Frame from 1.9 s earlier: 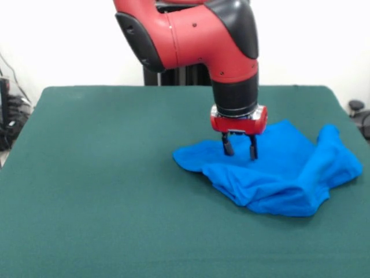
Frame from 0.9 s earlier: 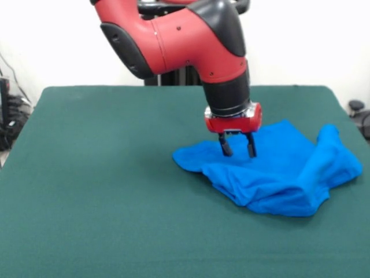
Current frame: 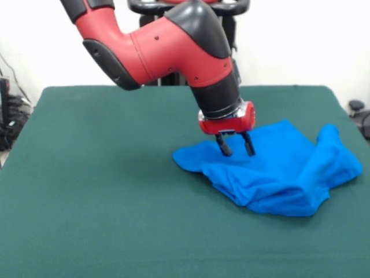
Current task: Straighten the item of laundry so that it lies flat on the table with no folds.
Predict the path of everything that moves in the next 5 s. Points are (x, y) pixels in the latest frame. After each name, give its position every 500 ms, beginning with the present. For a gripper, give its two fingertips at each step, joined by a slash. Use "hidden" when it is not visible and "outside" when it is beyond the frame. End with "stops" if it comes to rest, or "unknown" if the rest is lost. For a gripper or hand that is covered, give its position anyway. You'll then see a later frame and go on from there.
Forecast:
blue T-shirt: (274, 169) (274, 169) (274, 169) (274, 169) (271, 168) (253, 166) (241, 164) (240, 164) (236, 164) (222, 163) (197, 164)
gripper: (250, 156)/(231, 157) (249, 155)/(231, 156) (249, 154)/(231, 156) (248, 153)/(230, 155) (233, 152)/(215, 155) (189, 158)/(170, 159) (174, 161)/(155, 162) (173, 161)/(155, 162) (171, 161)/(152, 162) (151, 163)/(132, 163) (126, 167)/(107, 167)

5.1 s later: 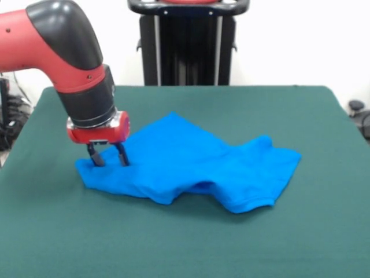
gripper: (123, 168)/(103, 168) (115, 172)/(95, 172) (109, 174)/(90, 173) (106, 173)/(87, 172) (97, 157)/(76, 156) (115, 138)/(93, 137) (158, 141)/(136, 142) (166, 146)/(146, 146) (162, 146)/(143, 146) (177, 150)/(158, 151) (176, 151)/(157, 150)

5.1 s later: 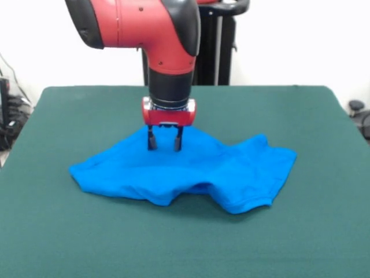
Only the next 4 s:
blue T-shirt: (187, 164) (187, 164) (187, 164) (187, 164) (187, 164) (188, 161) (187, 153) (186, 145) (186, 142)
gripper: (176, 151)/(157, 151) (176, 151)/(157, 151) (176, 150)/(158, 149) (177, 149)/(158, 148) (177, 147)/(159, 146) (179, 143)/(160, 141) (181, 128)/(164, 126) (183, 120)/(166, 118) (183, 117)/(166, 116)

